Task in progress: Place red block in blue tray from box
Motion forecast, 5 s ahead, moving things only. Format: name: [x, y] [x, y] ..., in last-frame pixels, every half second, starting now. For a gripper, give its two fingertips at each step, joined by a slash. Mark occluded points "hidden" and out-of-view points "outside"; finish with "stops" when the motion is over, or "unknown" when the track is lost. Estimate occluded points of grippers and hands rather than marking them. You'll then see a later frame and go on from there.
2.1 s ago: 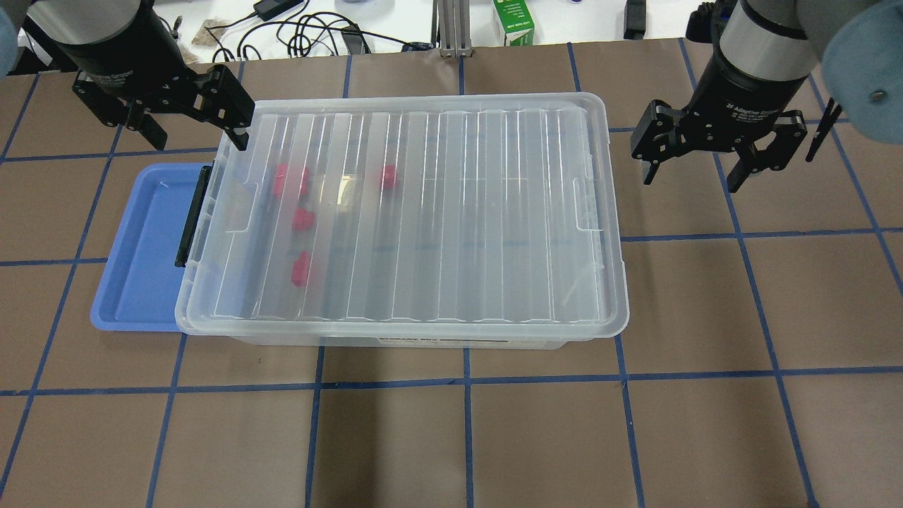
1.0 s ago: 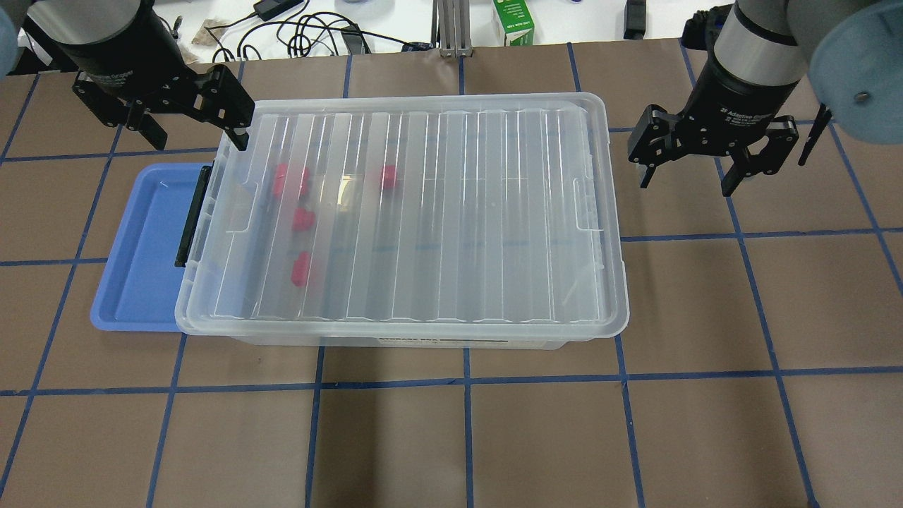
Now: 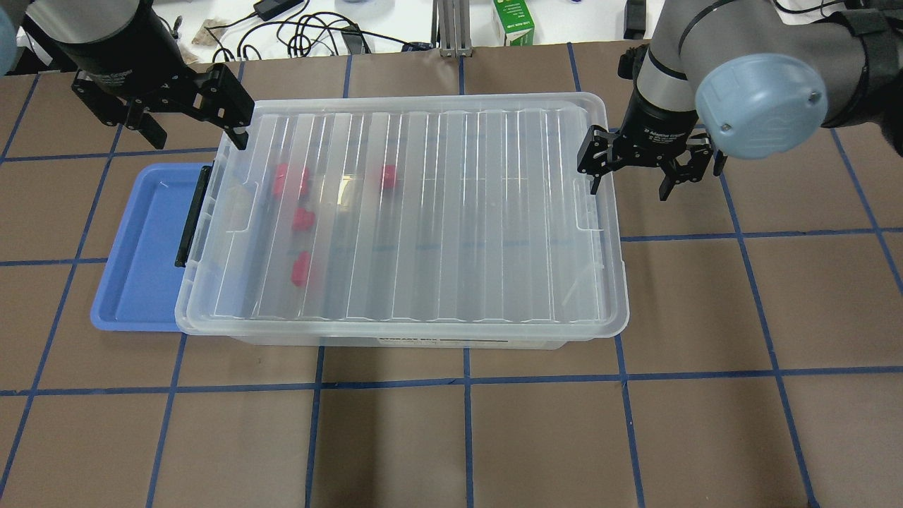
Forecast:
clear plastic box lid: [405, 214] [405, 214] [415, 214] [436, 212] [461, 210] [488, 209] [518, 209] [536, 210] [547, 210] stops
robot's left gripper: [170, 142]/[244, 142] [170, 142]/[244, 142] [169, 142]/[243, 142] [170, 142]/[244, 142] [169, 142]/[243, 142] [169, 142]/[243, 142] [169, 142]/[243, 142] [169, 142]/[243, 142] [171, 143]/[244, 143] [174, 149]/[248, 149] [204, 181]/[270, 182]
robot's right gripper: [597, 189]/[660, 195] [597, 195]/[658, 200] [604, 197]/[664, 203] [619, 192]/[679, 199] [647, 184]/[708, 191] [674, 180]/[735, 185] [703, 177]/[764, 182] [722, 178]/[784, 182] [734, 179]/[796, 183] [734, 166]/[797, 170] [740, 148]/[813, 150]

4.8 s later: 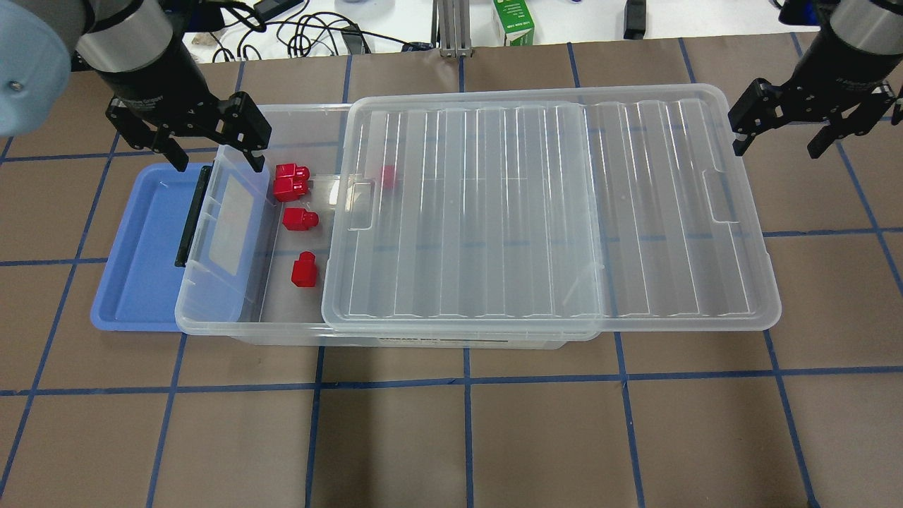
red block: [303, 270] [303, 270] [303, 270] [303, 270] [303, 270] [303, 270] [303, 270] [303, 270] [303, 271] [300, 270] [290, 247]
robot's left gripper: [191, 166]/[260, 166] [231, 214]/[290, 217] [255, 247]/[309, 252] [264, 258]/[315, 262] [264, 262]/[315, 266] [267, 276]/[315, 277] [271, 278]/[319, 278] [281, 277]/[329, 278] [286, 280]/[327, 281] [295, 284]/[320, 283] [289, 257]/[307, 257]
robot's right gripper: [739, 150]/[808, 153] [709, 154]/[784, 155] [684, 167]/[757, 168] [682, 170]/[755, 171] [681, 172]/[754, 173] [681, 174]/[754, 175] stops

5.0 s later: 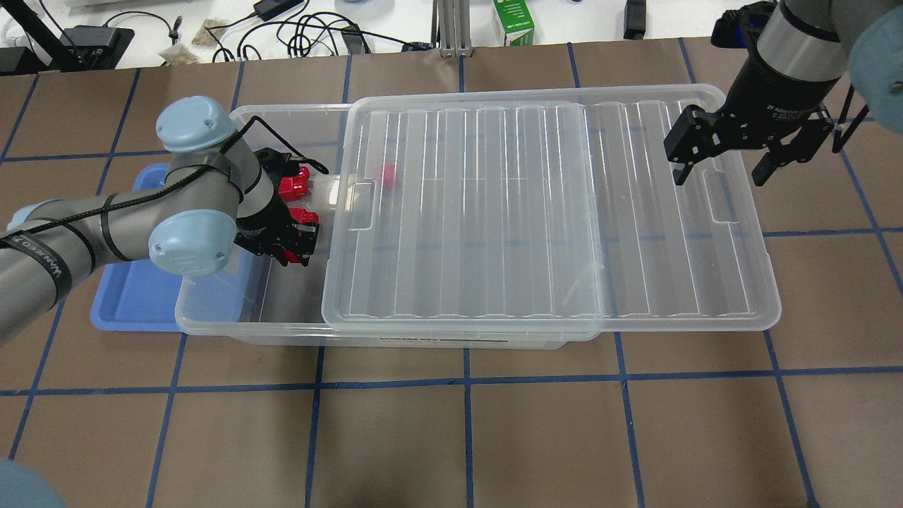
clear plastic box lid: [547, 210] [547, 210] [547, 210] [547, 210] [547, 210] [547, 210] [547, 210] [544, 210] [531, 212] [508, 213] [481, 213]
red block: [292, 250] [263, 214] [211, 181] [185, 201] [159, 222] [162, 235] [170, 247] stops
robot's left gripper: [291, 260]/[308, 259] [266, 225]/[285, 224] [207, 191]/[228, 189] [137, 203]/[155, 202] [146, 234]/[162, 234] [160, 256]/[176, 256] [129, 239]/[173, 239] [105, 183]/[158, 182] [165, 145]/[233, 146] [199, 155]/[272, 155] [180, 152]/[253, 148]
robot's right gripper: [680, 179]/[752, 180] [679, 181]/[751, 182] [679, 187]/[751, 188] [712, 176]/[785, 178] [782, 182]/[851, 186] [773, 193]/[836, 197] [762, 198]/[824, 202] [752, 201]/[814, 204] [742, 207]/[803, 210] [724, 209]/[784, 211] [691, 209]/[752, 212]

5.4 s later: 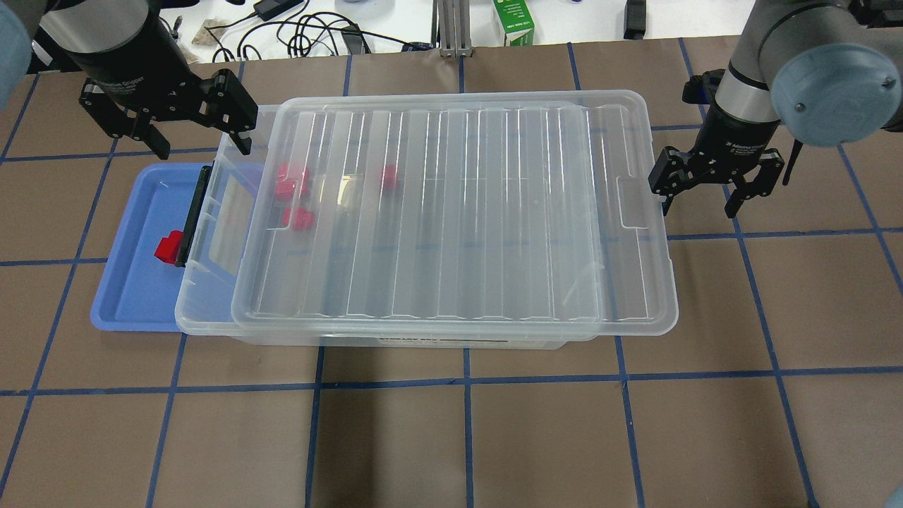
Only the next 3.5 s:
clear plastic box lid: [456, 213] [432, 214] [414, 214] [405, 214] stops
robot's right gripper: [665, 211]/[727, 213] [641, 212]/[703, 215] [626, 209]/[687, 218] [616, 210]/[677, 218] [627, 181]/[691, 188] [624, 155]/[696, 159] [637, 158]/[712, 159] [652, 159]/[730, 162]

